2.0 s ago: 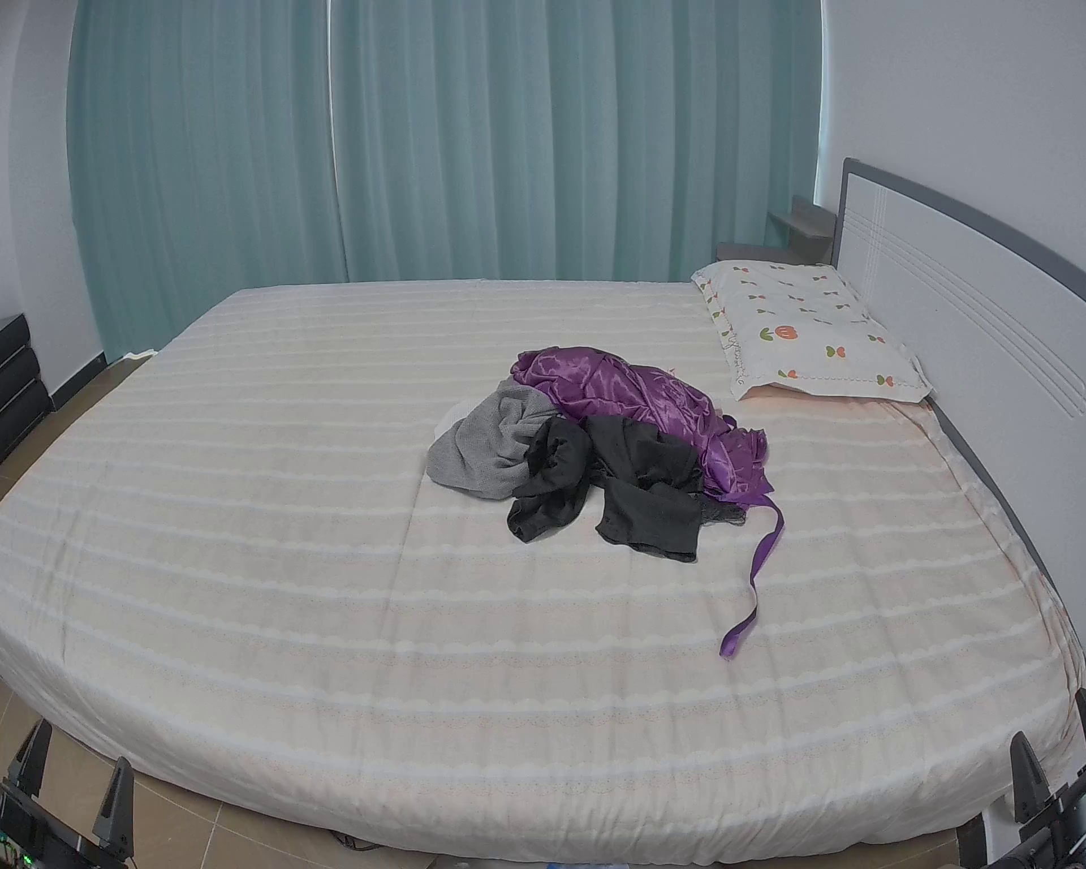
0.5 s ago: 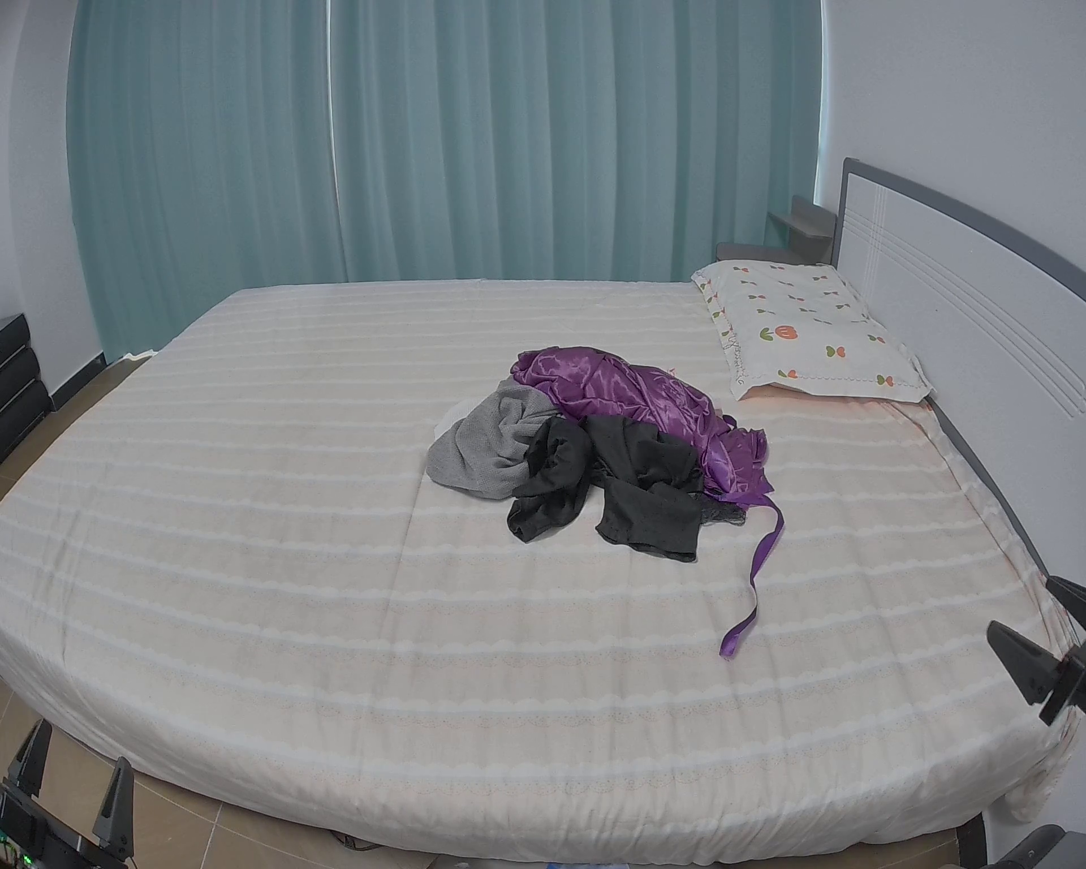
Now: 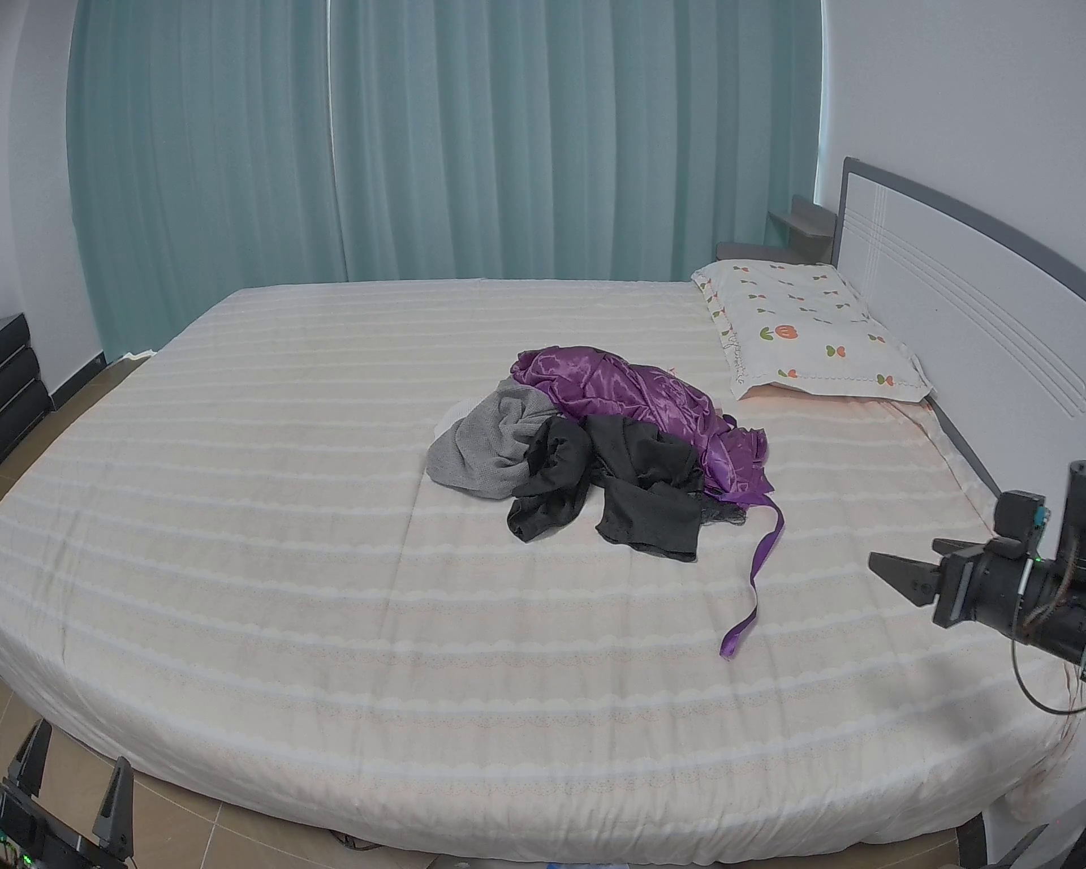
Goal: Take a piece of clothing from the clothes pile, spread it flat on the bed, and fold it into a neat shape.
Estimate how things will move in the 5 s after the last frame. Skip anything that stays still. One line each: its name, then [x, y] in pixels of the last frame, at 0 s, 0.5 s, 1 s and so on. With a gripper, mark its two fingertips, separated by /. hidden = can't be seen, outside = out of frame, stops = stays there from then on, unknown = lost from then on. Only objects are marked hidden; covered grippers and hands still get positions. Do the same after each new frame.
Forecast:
black T-shirt: [618, 484] [618, 484] [618, 484] [618, 484] [618, 484] [619, 482] [635, 492] [651, 501] [666, 506] [682, 489] [692, 479]
robot's left gripper: [48, 722]/[123, 760] [48, 722]/[123, 760] [48, 722]/[123, 760] [48, 722]/[123, 760] [48, 722]/[123, 760] [48, 722]/[123, 760] [48, 722]/[123, 760] [48, 722]/[123, 760] [48, 722]/[123, 760] [23, 695]/[89, 736] [73, 664]/[139, 727]
robot's right gripper: [875, 559]/[937, 547] [776, 517]/[840, 529] [695, 498]/[754, 520] [658, 522]/[714, 543] [645, 524]/[700, 544] [669, 532]/[673, 534] [684, 529]/[688, 531] [705, 489]/[709, 492] [698, 397]/[702, 399] [730, 344]/[733, 347] [740, 216]/[743, 221]

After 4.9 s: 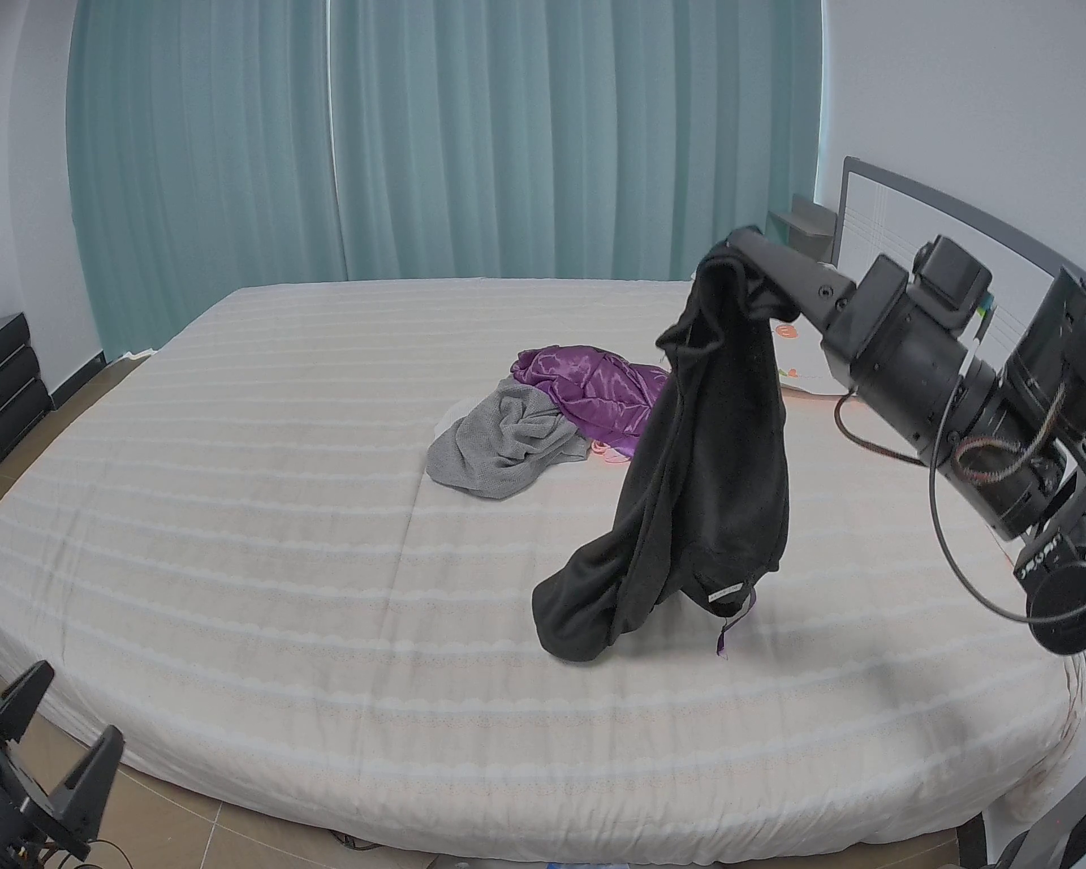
black T-shirt: [694, 475] [681, 492] [673, 511] [672, 502] [674, 498] [670, 502] [652, 516] [639, 531] [631, 543] stops
robot's left gripper: [44, 664]/[107, 726] [193, 643]/[265, 699] [395, 648]/[480, 678] [504, 673]/[588, 693] [543, 654]/[587, 660] [514, 632]/[521, 631] [418, 610]/[425, 609] [411, 576]/[417, 575] [404, 590]/[476, 572] [414, 580]/[492, 563] [478, 655]/[565, 656]
robot's right gripper: [739, 238]/[742, 243] [716, 247]/[719, 251] [699, 289]/[703, 292] [700, 278]/[704, 281] [708, 267]/[712, 271] [725, 269]/[728, 273] [748, 271]/[751, 275] [741, 291]/[744, 295] [739, 309]/[743, 312] [744, 310]/[747, 313] [747, 303]/[750, 306]

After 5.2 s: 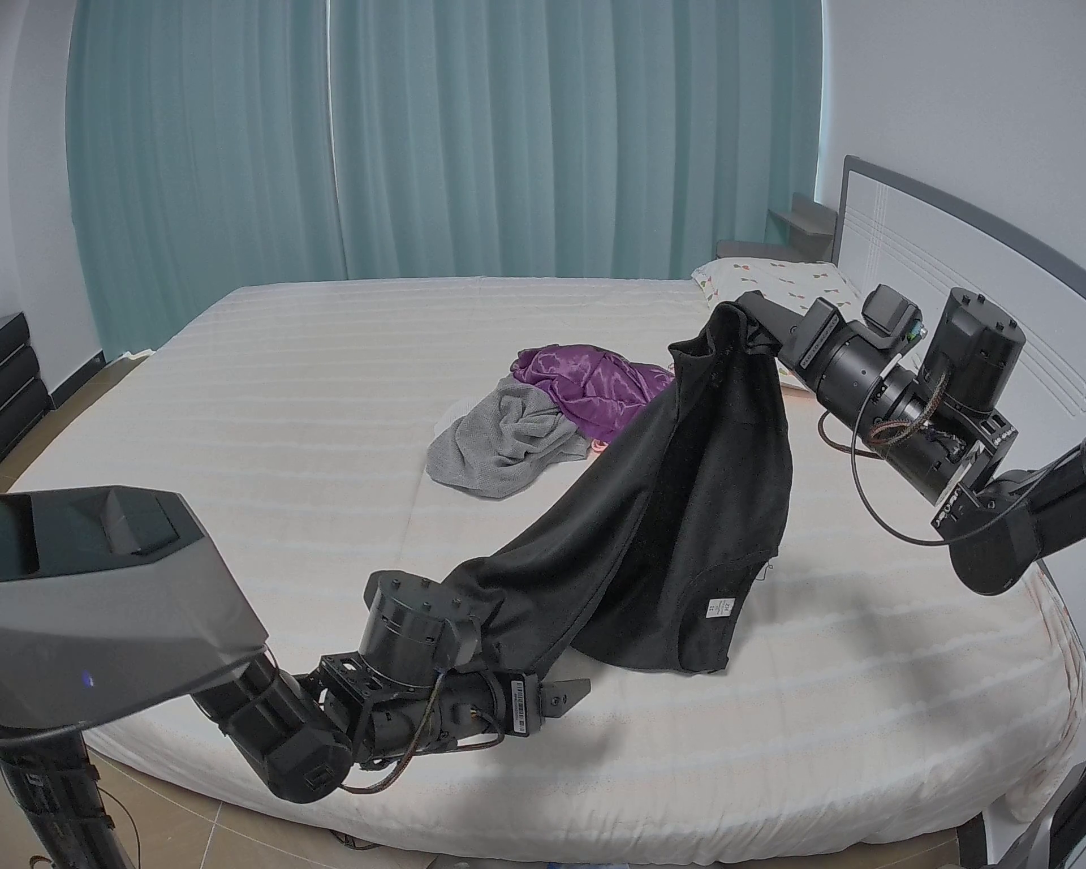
black T-shirt: [635, 545] [641, 542] [648, 539] [650, 525] [627, 481] [595, 509] [594, 588] [600, 589] [596, 573] [596, 569] [619, 563]
robot's left gripper: [496, 674]/[582, 679] [497, 683]/[581, 687] [517, 683]/[533, 683] [458, 610]/[463, 609] [373, 399]/[378, 395] [376, 436]/[380, 432] [412, 555]/[416, 552] [409, 578]/[413, 574] [406, 565]/[410, 561] [396, 539]/[400, 535] [384, 523]/[388, 519]
robot's right gripper: [747, 303]/[750, 306] [750, 290]/[753, 293] [755, 292]/[758, 295] [778, 307]/[781, 310] [828, 217]/[831, 221] [779, 345]/[782, 349] [763, 467]/[766, 470] [764, 480]/[767, 483] [763, 482]/[766, 485] [770, 468]/[773, 472] [778, 449]/[780, 452]

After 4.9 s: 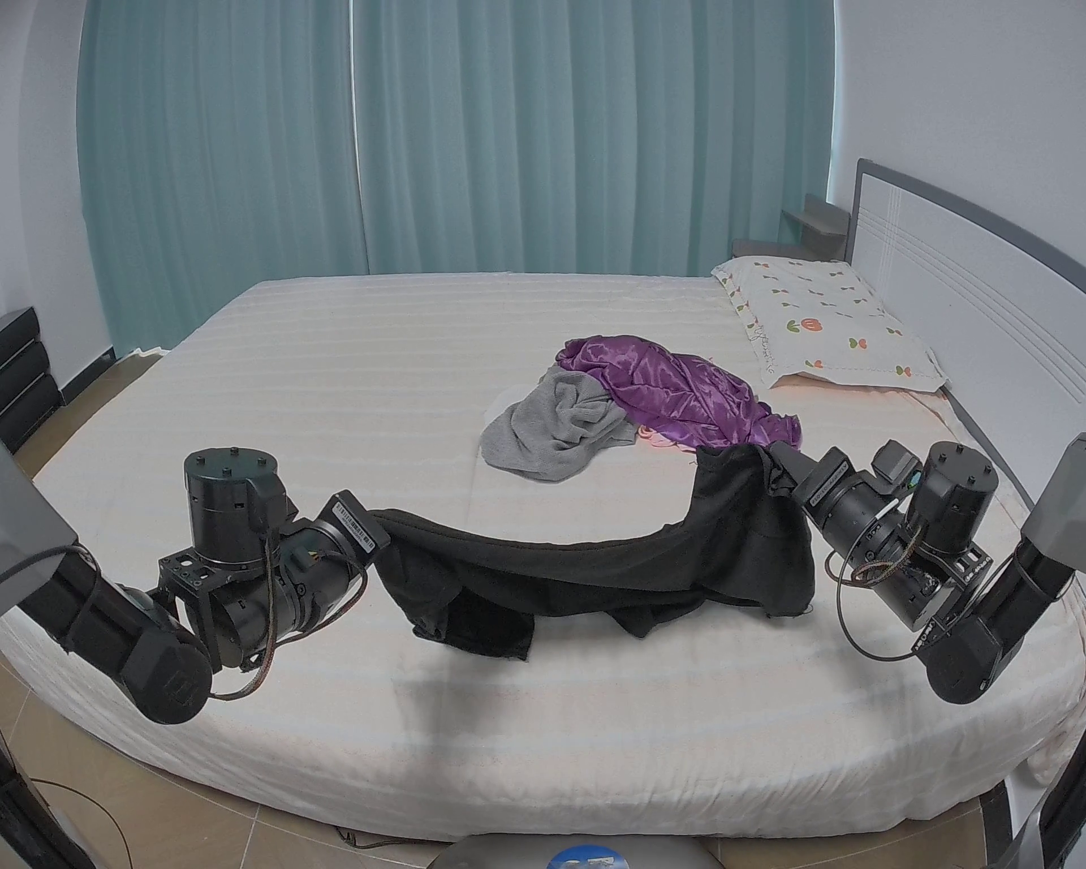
black T-shirt: [616, 562] [631, 569] [632, 568] [626, 561] [624, 560] [630, 567] [637, 543] [633, 496] [633, 454] [623, 508] [612, 566]
robot's left gripper: [385, 524]/[388, 520] [380, 519]/[383, 514] [377, 514]/[380, 510] [369, 508]/[372, 504] [366, 504]/[370, 499] [366, 508]/[370, 503] [369, 507]/[373, 503] [339, 429]/[343, 424] [353, 327]/[357, 321] [400, 366]/[404, 362] [437, 446]/[441, 443]
robot's right gripper: [777, 451]/[779, 455] [777, 449]/[779, 452] [780, 450]/[782, 453] [785, 448]/[787, 451] [787, 446]/[789, 449] [792, 450]/[795, 453] [828, 442]/[830, 445] [907, 347]/[909, 351] [912, 221]/[914, 226] [823, 282]/[826, 285] [771, 370]/[774, 372]

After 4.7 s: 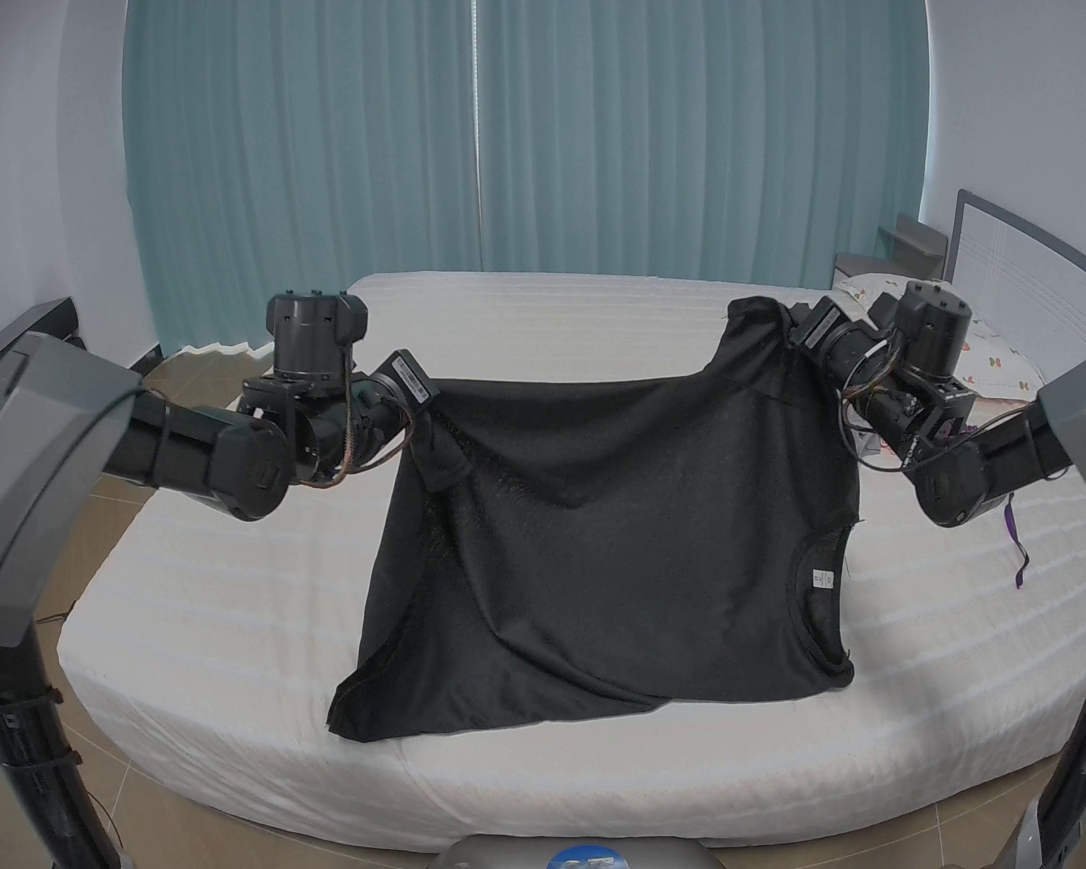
black T-shirt: [619, 536] [607, 586] [597, 615] stops
robot's left gripper: [417, 397]/[421, 393] [439, 468]/[447, 461] [409, 507]/[458, 461] [390, 520]/[438, 475] [370, 509]/[417, 460] [355, 530]/[414, 499] [370, 531]/[423, 488] [412, 551]/[468, 511] [434, 525]/[446, 517] [400, 500]/[403, 498] [402, 529]/[455, 489]
robot's right gripper: [798, 314]/[801, 317] [758, 402]/[762, 404] [736, 409]/[783, 444] [749, 438]/[793, 476] [741, 460]/[784, 501] [737, 478]/[781, 517] [745, 475]/[786, 515] [748, 491]/[789, 534] [757, 498]/[793, 545] [760, 503]/[796, 550] [759, 507]/[795, 554]

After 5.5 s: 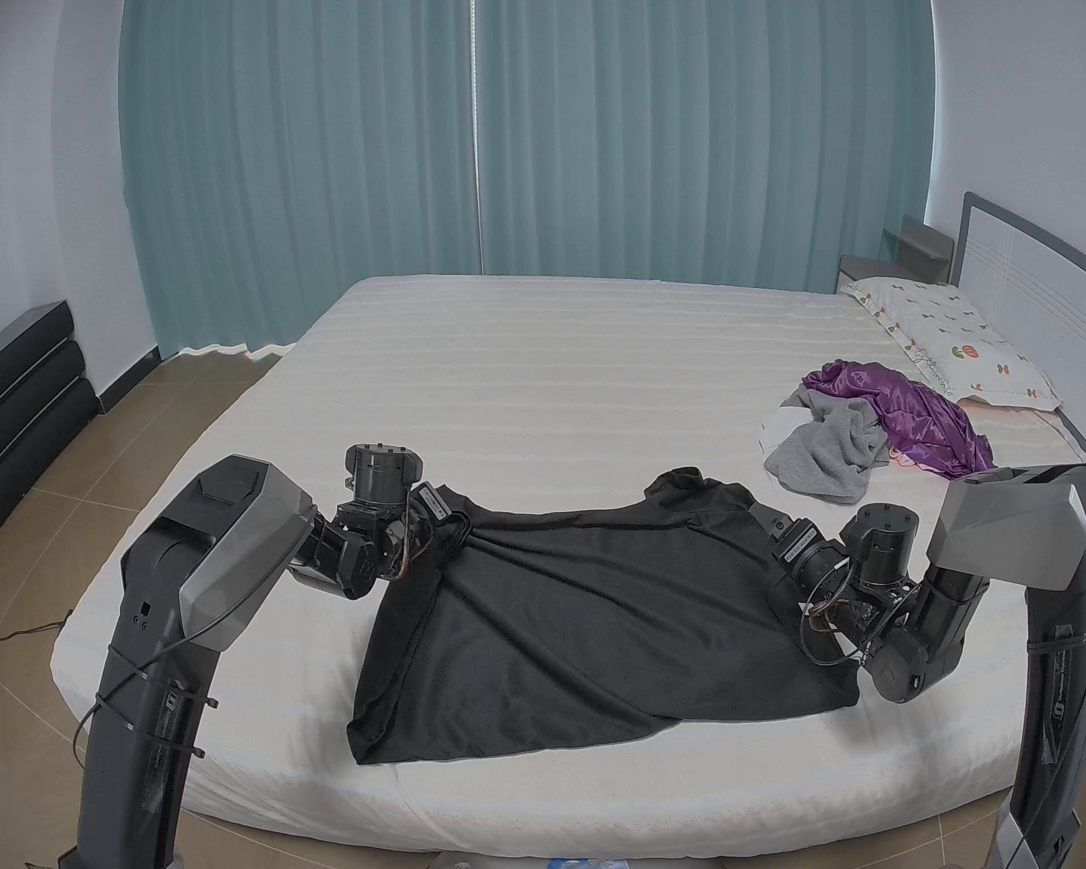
robot's left gripper: [421, 509]/[424, 507] [383, 487]/[386, 485] [356, 517]/[406, 478] [338, 542]/[387, 490] [389, 582]/[436, 522] [406, 631]/[458, 578] [359, 631]/[412, 581] [293, 607]/[340, 555] [331, 616]/[383, 562] [382, 690]/[448, 648] [313, 691]/[384, 664]
robot's right gripper: [757, 510]/[794, 557] [758, 512]/[794, 558] [758, 515]/[795, 561] [760, 520]/[796, 566] [756, 527]/[794, 573] stops

